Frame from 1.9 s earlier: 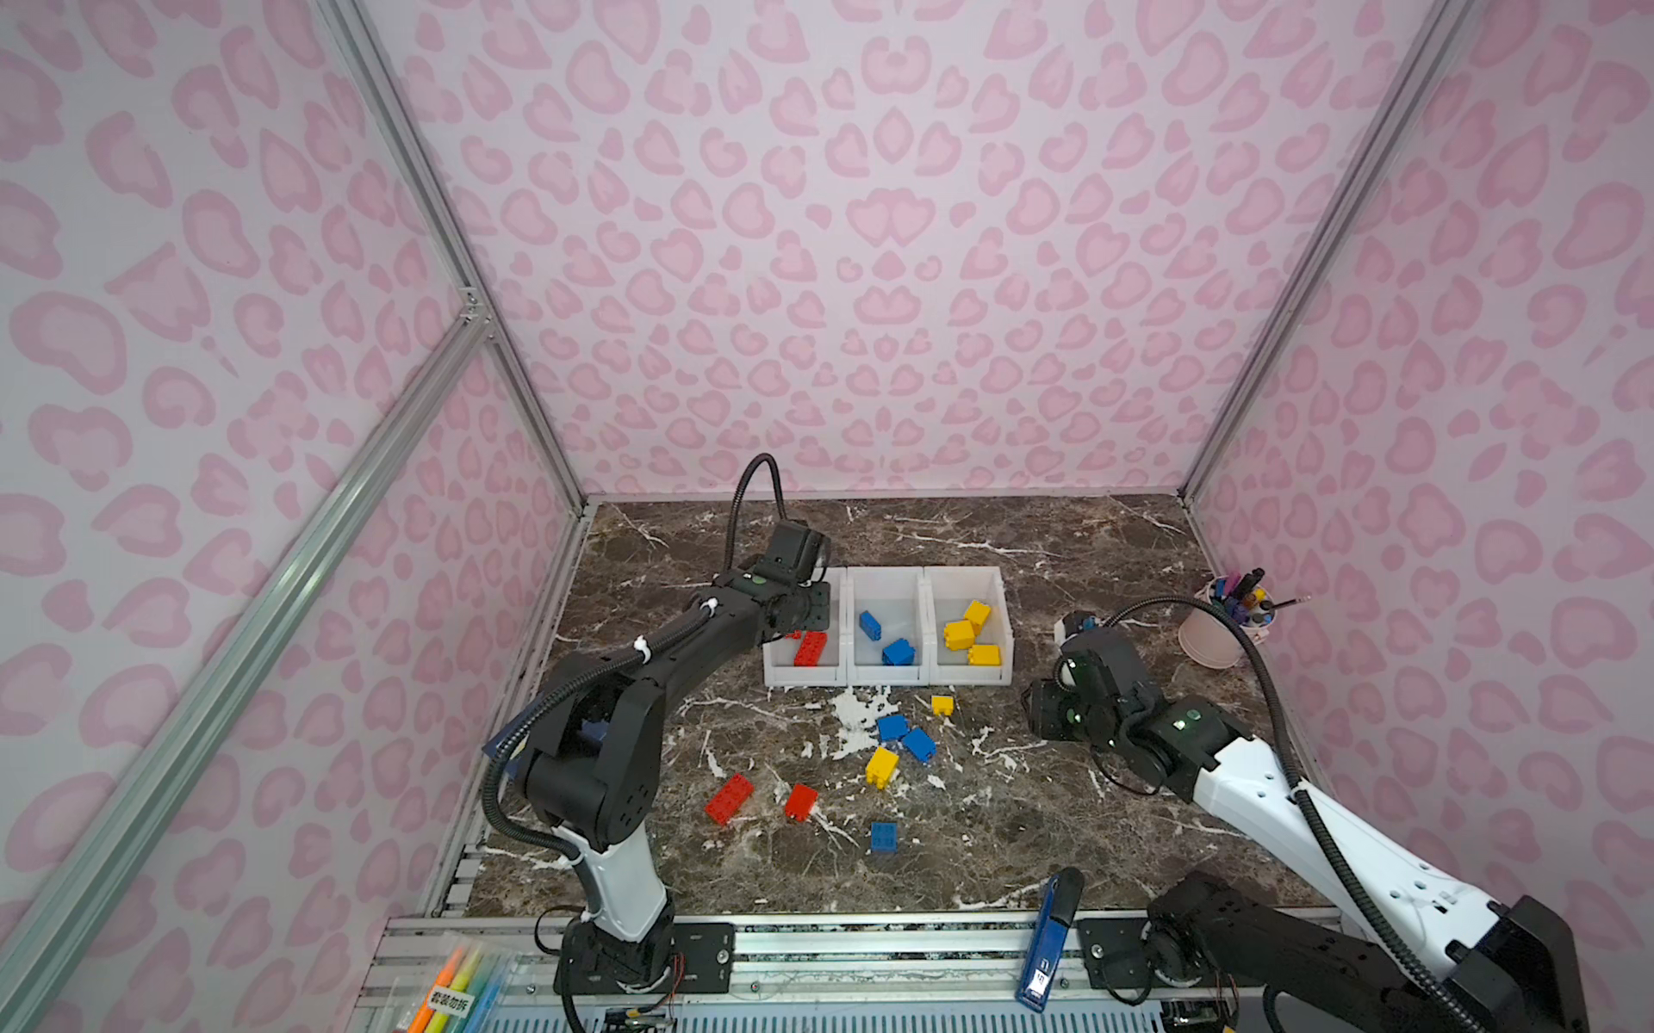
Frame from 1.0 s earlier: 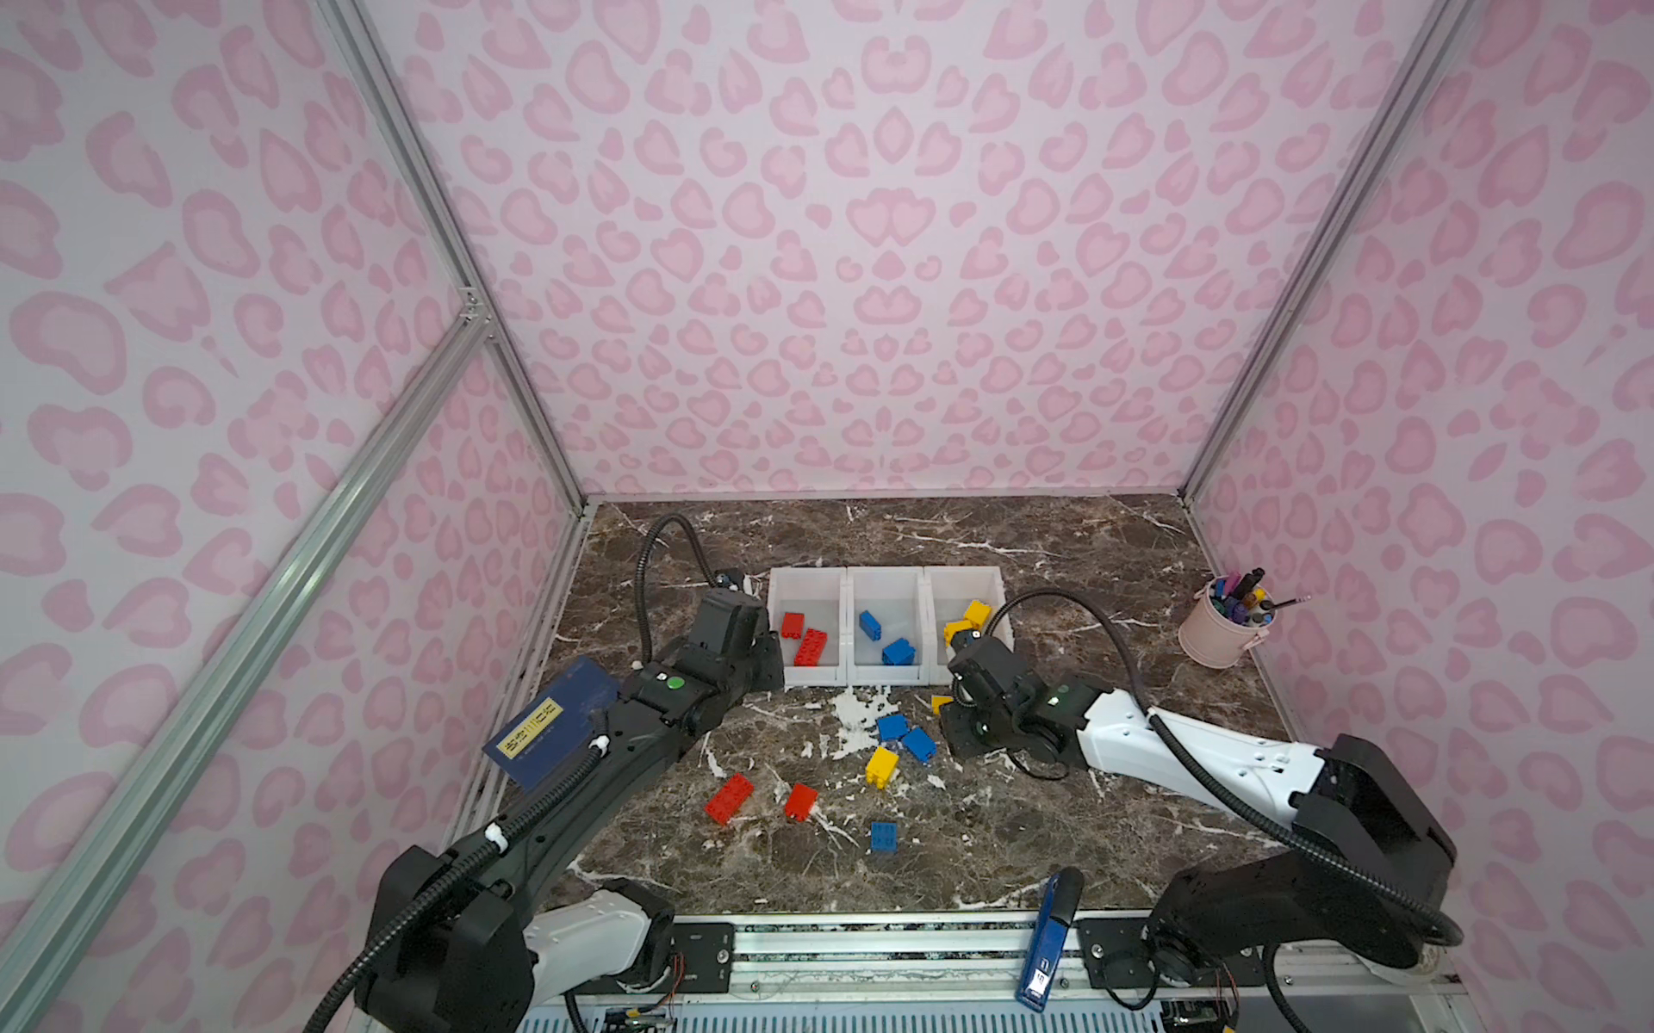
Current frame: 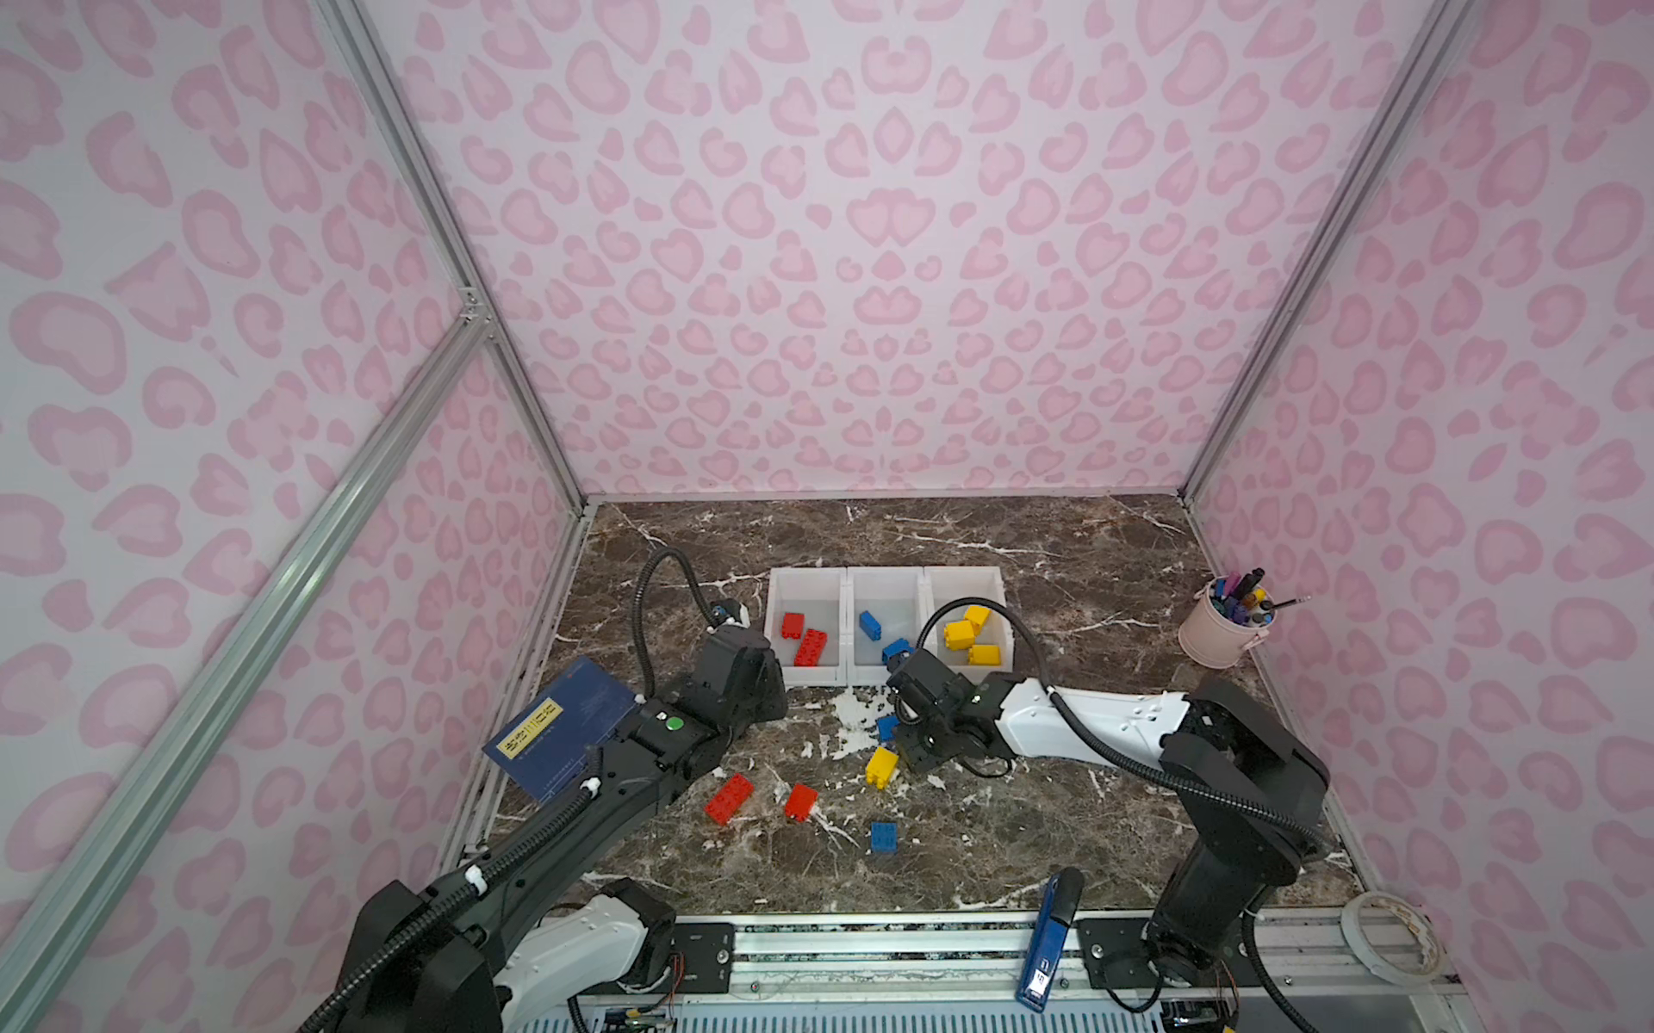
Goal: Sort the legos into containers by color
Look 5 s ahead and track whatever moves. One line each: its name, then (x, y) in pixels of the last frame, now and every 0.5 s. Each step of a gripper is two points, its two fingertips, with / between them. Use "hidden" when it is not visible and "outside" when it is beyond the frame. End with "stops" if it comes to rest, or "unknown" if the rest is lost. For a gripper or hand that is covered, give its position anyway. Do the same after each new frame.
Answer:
robot's left gripper: (748, 674)/(780, 669) (748, 683)/(780, 678) (746, 687)/(778, 682) (745, 687)/(777, 682) (745, 687)/(777, 682) (748, 693)/(781, 688) (746, 700)/(779, 695) (747, 703)/(779, 697) (760, 724)/(793, 721) (766, 773)/(802, 774) (786, 787)/(823, 794)
robot's right gripper: (900, 751)/(929, 736) (904, 752)/(925, 741) (905, 750)/(923, 740) (919, 707)/(938, 698) (929, 667)/(948, 659) (883, 618)/(901, 610) (880, 622)/(907, 610) (884, 616)/(914, 604) (915, 656)/(948, 645) (939, 678)/(973, 670) (942, 685)/(975, 678)

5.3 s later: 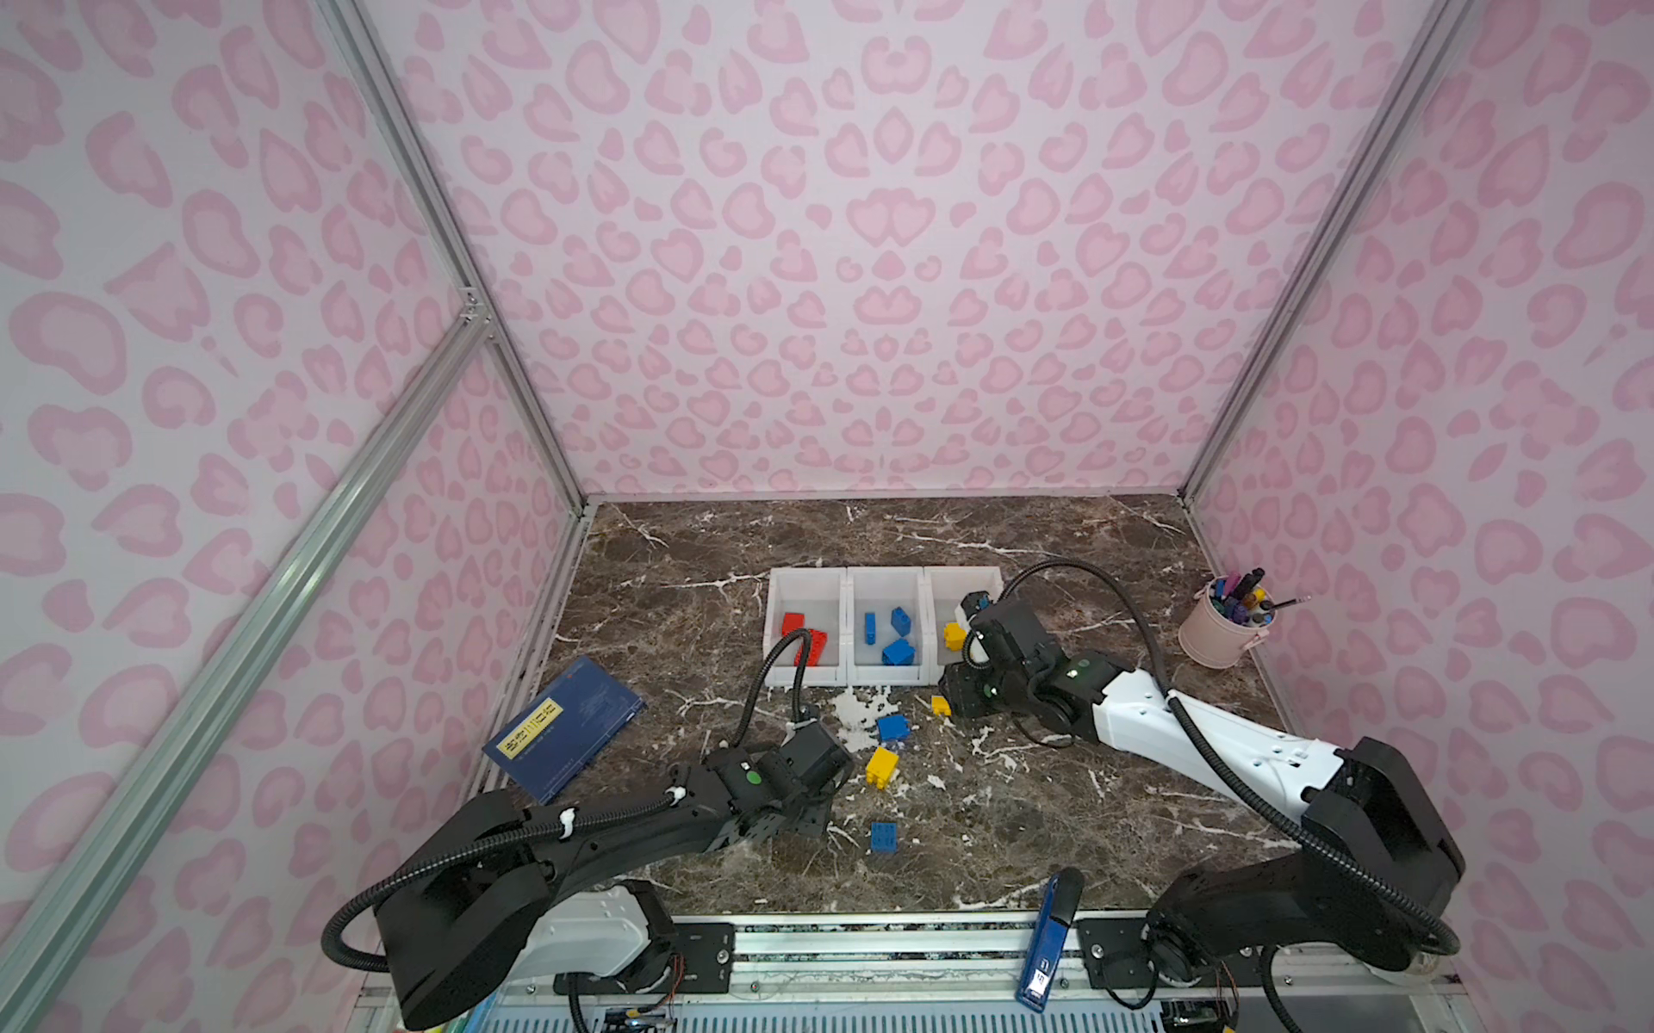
robot's left gripper: (791, 789)/(827, 797) (793, 790)/(822, 798) (802, 787)/(820, 792) (810, 734)/(830, 739) (811, 621)/(830, 624) (810, 596)/(832, 599) (803, 597)/(829, 600) (780, 628)/(807, 629) (744, 658)/(773, 656) (737, 673)/(767, 670) (737, 681)/(767, 678)
robot's right gripper: (941, 686)/(974, 680) (943, 688)/(976, 682) (944, 688)/(976, 682) (948, 684)/(980, 679) (966, 689)/(998, 685) (987, 704)/(1021, 701) (990, 707)/(1024, 705) (975, 719)/(1010, 713) (902, 739)/(945, 729) (861, 754)/(905, 744) (868, 762)/(907, 754)

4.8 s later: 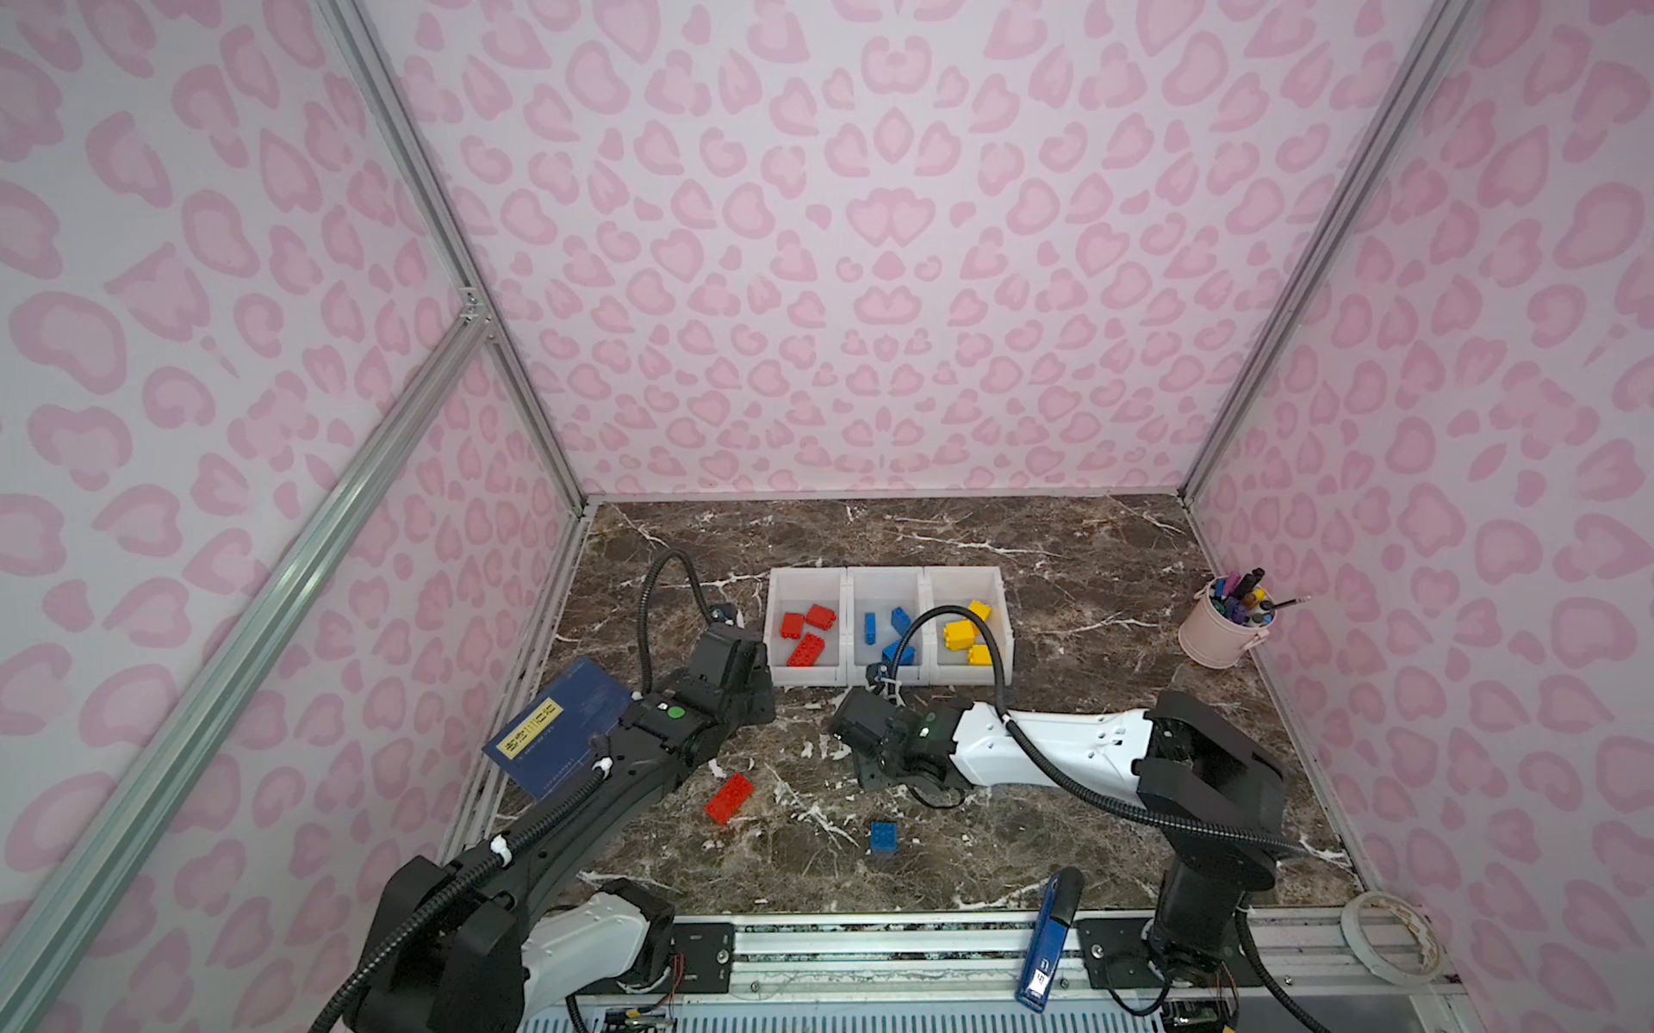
robot's left gripper: (737, 680)/(767, 677) (737, 682)/(767, 679) (736, 683)/(766, 680) (743, 685)/(772, 682) (748, 699)/(778, 696) (749, 716)/(779, 712) (770, 721)/(801, 721) (850, 702)/(882, 717) (889, 703)/(915, 728) (888, 707)/(913, 736) (894, 716)/(910, 737)
robot's right gripper: (863, 759)/(904, 751) (880, 763)/(911, 757) (885, 760)/(905, 757) (932, 677)/(953, 676) (954, 598)/(973, 598) (934, 590)/(959, 589) (940, 587)/(970, 587) (974, 613)/(1006, 614) (1022, 627)/(1056, 632) stops

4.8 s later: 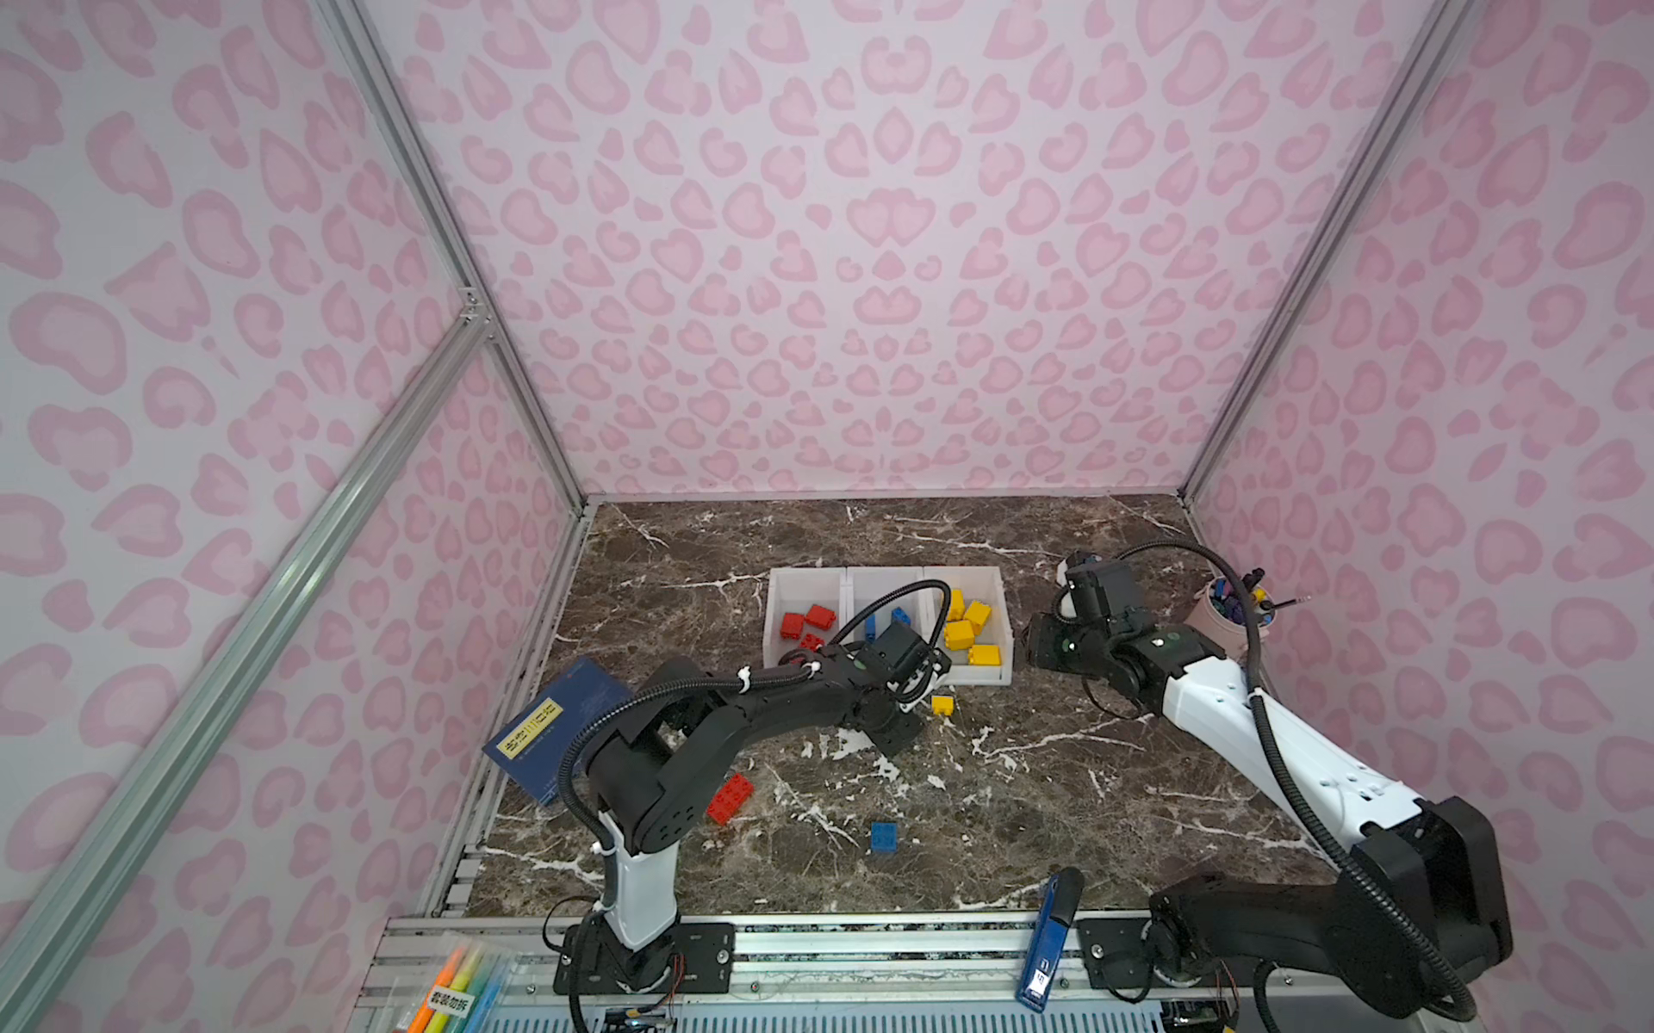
robot's left gripper: (892, 712)/(912, 735) (896, 719)/(909, 735) (899, 688)/(914, 702) (895, 609)/(912, 618) (881, 598)/(906, 611) (853, 612)/(880, 624) (805, 651)/(835, 660) (790, 669)/(821, 677) stops
robot's right gripper: (1023, 637)/(1056, 642) (1023, 638)/(1055, 644) (1025, 636)/(1057, 642) (1028, 642)/(1059, 647) (1027, 645)/(1062, 651) (1000, 668)/(1035, 670) (940, 690)/(978, 689) (924, 698)/(961, 699) (924, 701)/(955, 704) (930, 702)/(950, 703) (939, 680)/(959, 681)

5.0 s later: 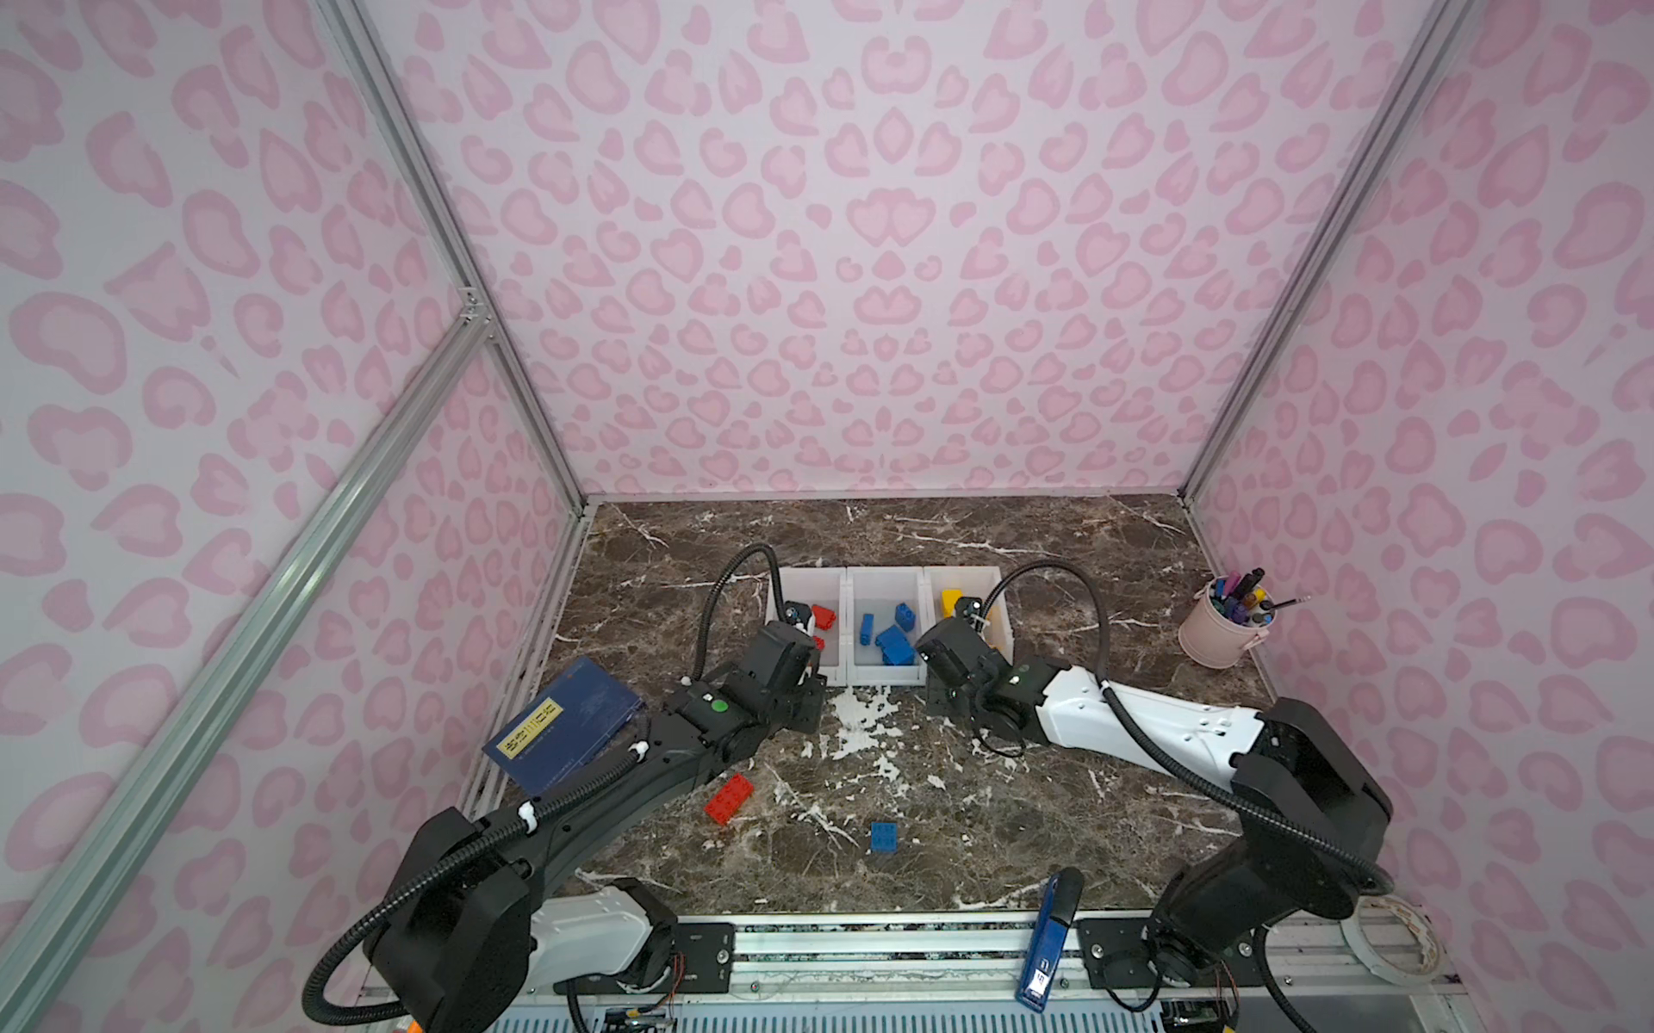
robot's left gripper: (790, 677)/(821, 684) (790, 682)/(821, 689) (795, 690)/(825, 697) (802, 701)/(832, 709) (773, 718)/(805, 724) (711, 774)/(755, 770) (703, 784)/(754, 775) (720, 801)/(767, 793) (732, 794)/(760, 790) (748, 773)/(770, 771) (781, 668)/(803, 668)
robot's right gripper: (939, 680)/(959, 681) (965, 618)/(985, 621) (941, 610)/(966, 612) (941, 602)/(973, 604) (952, 611)/(985, 613) (956, 625)/(988, 628) (957, 631)/(989, 634) stops

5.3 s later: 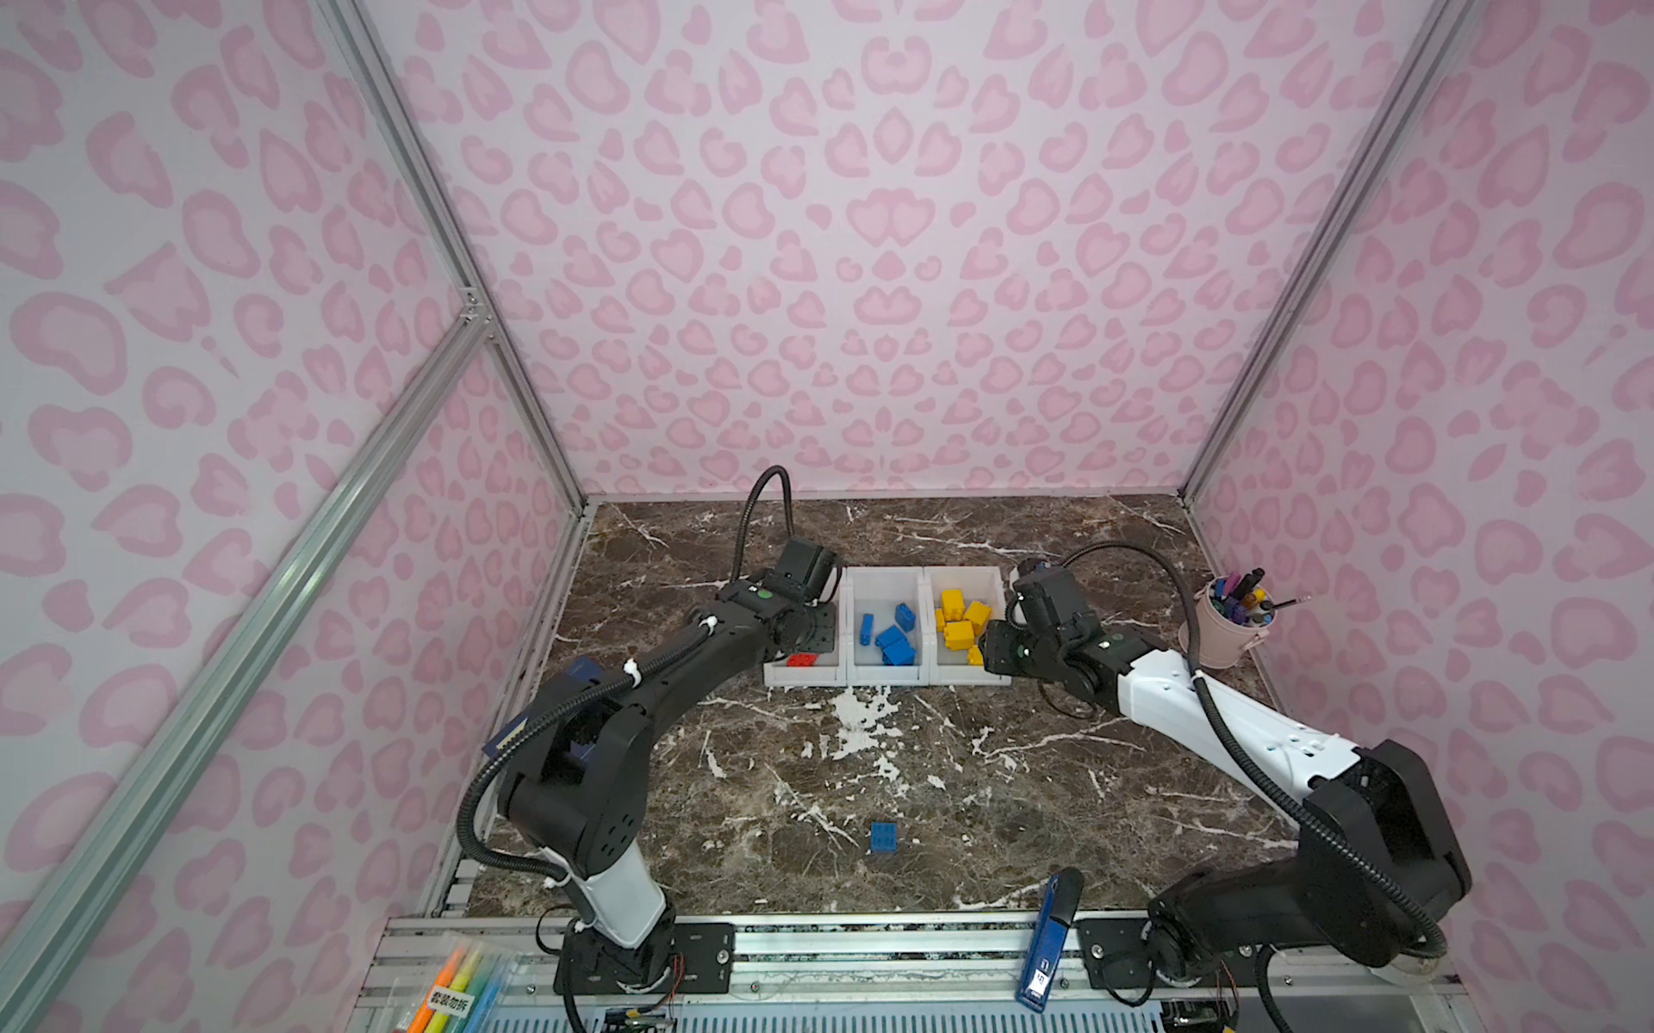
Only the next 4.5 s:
robot's left gripper: (799, 623)/(820, 624) (812, 626)/(834, 627) (803, 618)/(834, 620) (764, 654)/(797, 653) (744, 686)/(779, 682) (740, 695)/(774, 691) stops
robot's right gripper: (981, 643)/(1012, 647) (984, 650)/(1015, 654) (973, 655)/(1006, 658) (916, 738)/(955, 732) (864, 813)/(906, 800) (867, 831)/(906, 819) (868, 839)/(898, 829) (873, 837)/(896, 830) (878, 764)/(899, 760) (870, 605)/(889, 603)

